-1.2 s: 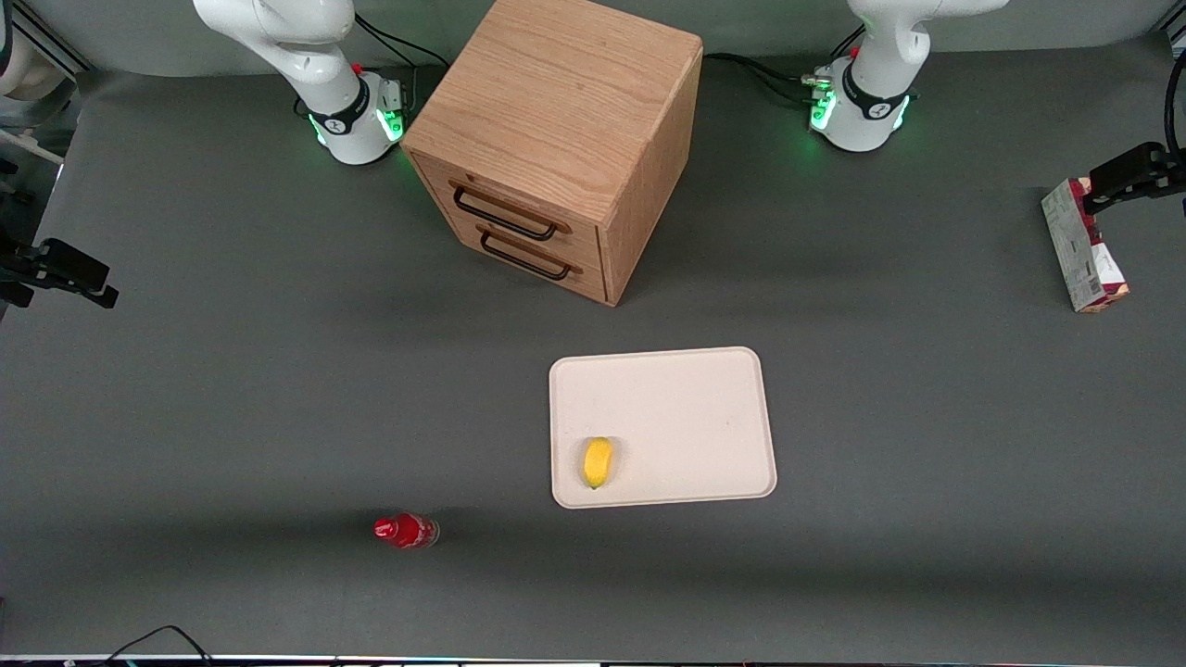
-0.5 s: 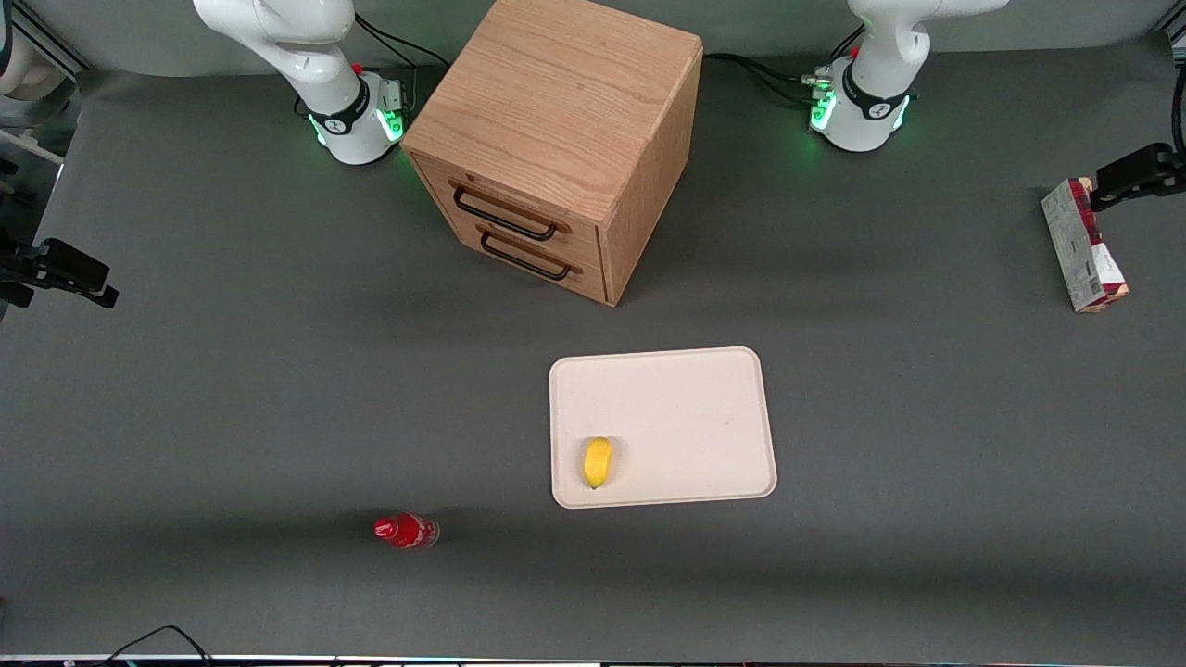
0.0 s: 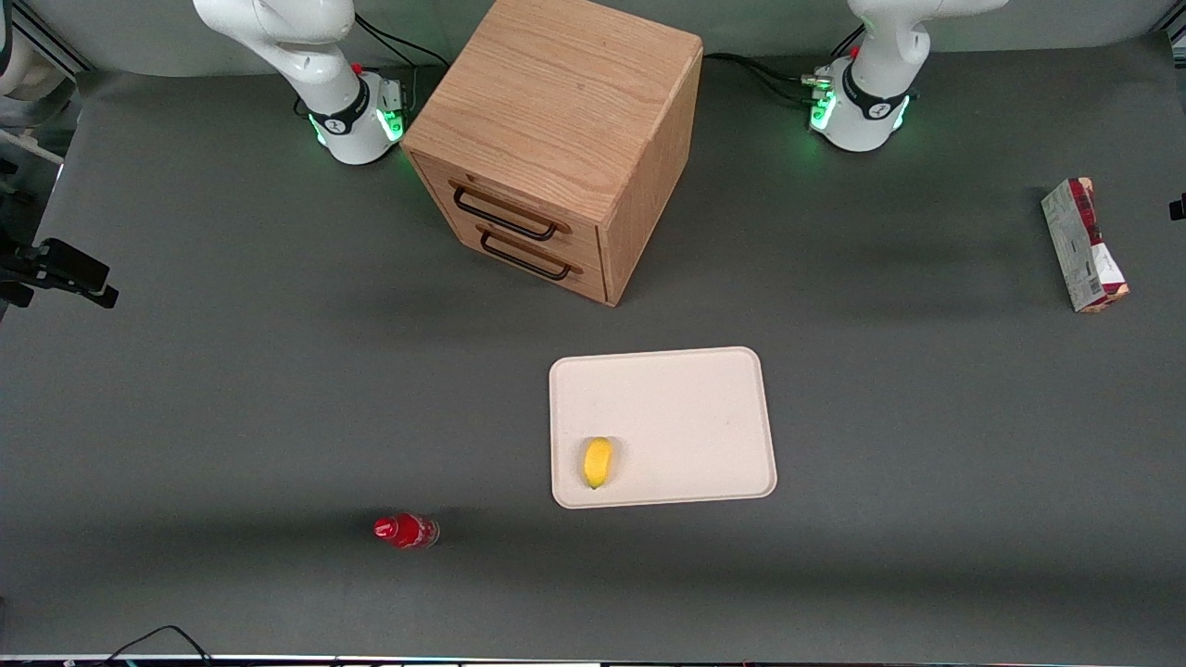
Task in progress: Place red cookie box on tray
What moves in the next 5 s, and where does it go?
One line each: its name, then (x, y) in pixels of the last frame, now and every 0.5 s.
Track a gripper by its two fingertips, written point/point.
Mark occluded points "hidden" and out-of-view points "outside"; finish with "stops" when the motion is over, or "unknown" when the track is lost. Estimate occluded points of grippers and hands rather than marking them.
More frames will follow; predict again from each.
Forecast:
red and white cookie box: (1084, 245) (1084, 245) (1084, 245) (1084, 245) (1093, 246) (1160, 249) (1173, 258) (981, 298) (814, 377) (754, 415) (747, 419)
gripper: (1176, 211)/outside (1132, 226)/outside (1081, 236)/(1136, 233) (1075, 243)/(1106, 241) (1090, 246)/(1092, 246) (1168, 248)/(1171, 248) outside (971, 298)/(974, 298) (795, 388)/(797, 387) (741, 420)/(753, 420) (792, 400)/(851, 394)

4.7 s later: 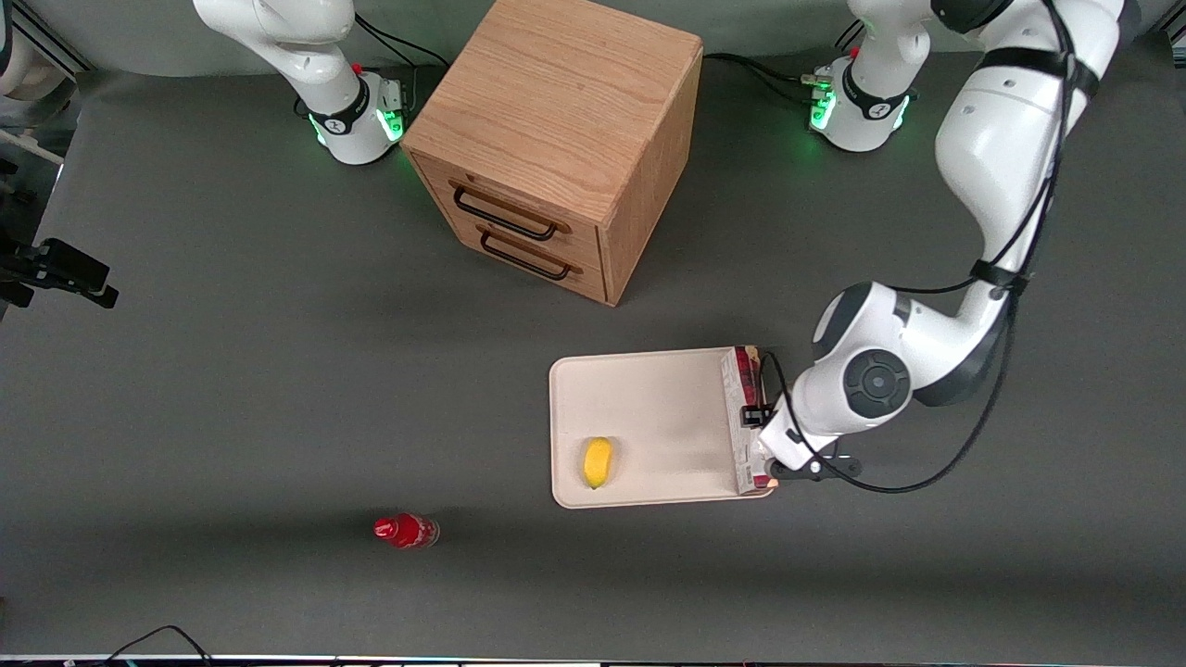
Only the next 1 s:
gripper: (752, 422)/(786, 421) (866, 360)/(934, 354) (1066, 221)/(1152, 224)

